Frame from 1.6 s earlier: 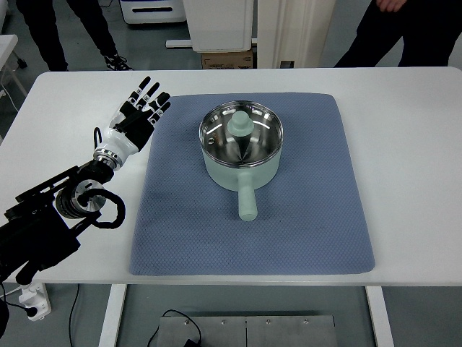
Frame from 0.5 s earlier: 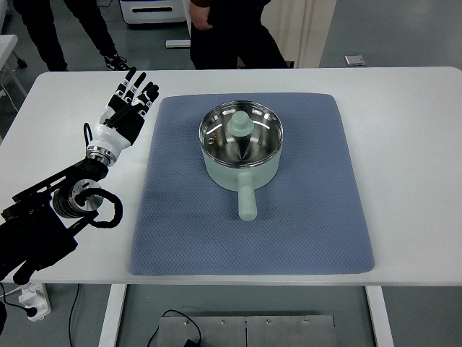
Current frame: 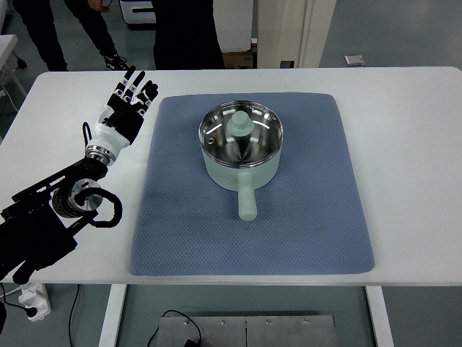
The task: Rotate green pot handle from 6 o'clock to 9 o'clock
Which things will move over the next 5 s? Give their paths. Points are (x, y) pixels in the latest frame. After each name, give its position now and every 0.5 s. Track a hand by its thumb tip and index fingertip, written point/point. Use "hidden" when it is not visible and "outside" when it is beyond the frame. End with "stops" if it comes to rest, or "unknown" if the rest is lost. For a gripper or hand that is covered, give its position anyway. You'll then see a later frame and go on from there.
black and white robot hand: (154, 85)/(157, 93) (150, 78)/(153, 81) (145, 71)/(149, 70) (156, 53)/(163, 35) (174, 42)/(186, 3) (202, 83)/(229, 10) (227, 169)/(283, 71) (235, 224)/(315, 162) (247, 233)/(333, 182) (251, 226)/(336, 189) (244, 240)/(328, 220)
bystander's hand: (109, 9)/(100, 12) (104, 8)/(96, 12) (98, 7)/(91, 12) (78, 16)/(73, 21) (60, 25)/(55, 29) (53, 22)/(48, 26) (32, 14)/(24, 18) outside outside outside outside

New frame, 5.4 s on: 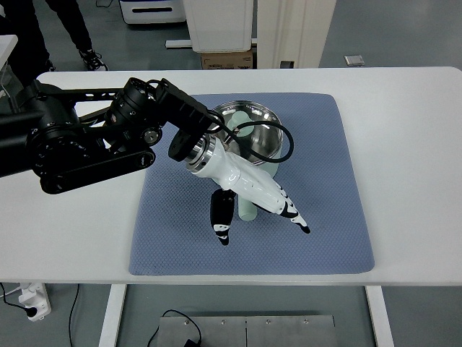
green pot with lid: (242, 150) (242, 150) (237, 150) (234, 148) (231, 146) (229, 144) stops
black and white robot hand: (225, 244)/(309, 232) (203, 252)/(281, 246) (176, 243)/(252, 237) (154, 227)/(228, 219) (132, 211)/(203, 202) (118, 196)/(187, 187) (129, 190)/(196, 175) (186, 213)/(261, 184) (247, 123)/(295, 55) (218, 47)/(220, 7) (183, 39)/(157, 8)

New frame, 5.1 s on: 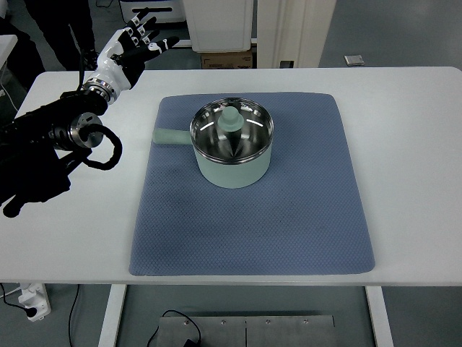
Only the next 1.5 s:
black and white robot hand: (178, 39)/(148, 9) (171, 72)/(136, 51) (168, 77)/(138, 62) (164, 82)/(140, 73)

